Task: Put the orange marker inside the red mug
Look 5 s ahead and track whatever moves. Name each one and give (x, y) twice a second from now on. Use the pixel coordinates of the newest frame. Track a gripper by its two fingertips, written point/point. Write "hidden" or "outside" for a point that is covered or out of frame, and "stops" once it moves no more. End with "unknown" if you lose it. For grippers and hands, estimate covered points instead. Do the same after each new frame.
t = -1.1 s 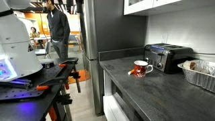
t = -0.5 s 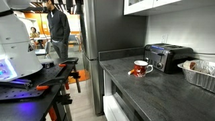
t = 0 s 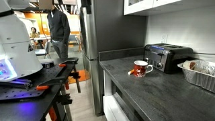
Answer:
gripper: (86, 8)/(90, 14) (108, 31)/(103, 32) (123, 45)/(116, 44) (127, 55)/(119, 53) (127, 57)/(119, 54) (127, 60)/(119, 57) (129, 66)/(121, 64) (132, 70)/(124, 68) (133, 73)/(125, 70) (133, 74)/(128, 72) (131, 73)/(129, 72)

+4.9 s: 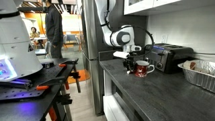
orange marker: (132, 70) (126, 65) (124, 60) (127, 56) (134, 53) (136, 55) (137, 57) (139, 57) hidden hidden (140, 68)
gripper: (132, 73)/(130, 72) (124, 67)/(123, 66) (120, 62)/(120, 60) (123, 57)/(123, 55) (129, 54)/(130, 52) (129, 55)/(131, 53) (128, 56)/(130, 54) (131, 56)/(133, 53) (133, 57)/(135, 55) (133, 60)/(137, 56) (132, 61)/(138, 53)

